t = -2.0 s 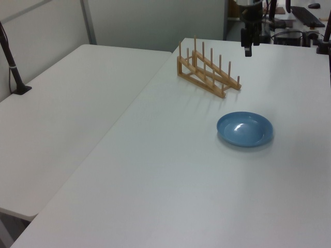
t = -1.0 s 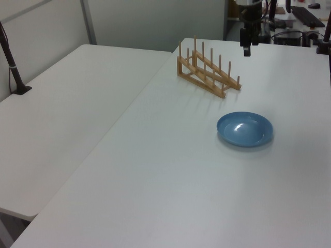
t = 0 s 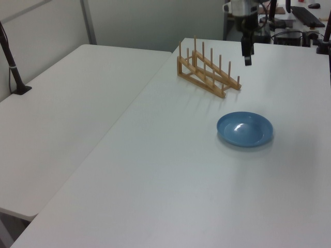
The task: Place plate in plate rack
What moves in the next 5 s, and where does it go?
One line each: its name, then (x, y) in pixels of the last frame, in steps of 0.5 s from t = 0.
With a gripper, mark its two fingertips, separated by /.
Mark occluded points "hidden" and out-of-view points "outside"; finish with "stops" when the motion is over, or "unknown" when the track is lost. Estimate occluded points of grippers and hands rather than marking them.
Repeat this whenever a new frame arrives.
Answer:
blue plate: (245, 129) (245, 129) (245, 129) (245, 129) (245, 129) (244, 129) (239, 130) (234, 127) (227, 104) (215, 65) (208, 39)
gripper: (251, 56)/(249, 66) (248, 75)/(249, 82) (244, 94)/(245, 100) (241, 101)/(242, 106) (239, 109)/(240, 114) (235, 116)/(236, 121) (235, 117)/(235, 119) (232, 111)/(233, 112) (226, 89)/(226, 90) (216, 47)/(217, 47) (214, 20)/(214, 21)

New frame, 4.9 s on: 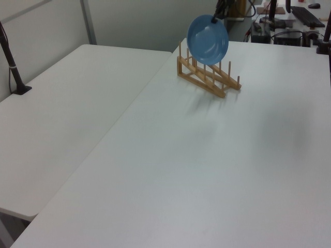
blue plate: (208, 40) (207, 36) (206, 36) (205, 39) (204, 39) (203, 38) (204, 39) (206, 45) (208, 52) stops
gripper: (213, 22)/(213, 23) (214, 13)/(214, 14) (215, 20)/(215, 21) (214, 21)/(214, 22) (212, 23)/(212, 23) (211, 21)/(211, 22) (210, 22)/(210, 23) (212, 26)/(212, 27) (215, 34)/(215, 35) (216, 28)/(216, 41) (209, 23)/(203, 33)

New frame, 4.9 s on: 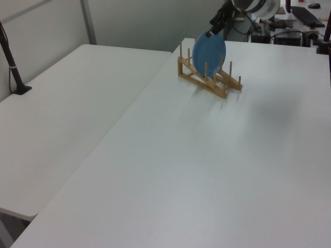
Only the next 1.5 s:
gripper: (211, 25)/(208, 36) (207, 17)/(199, 21) (211, 38)/(203, 43) (235, 52)/(227, 62)

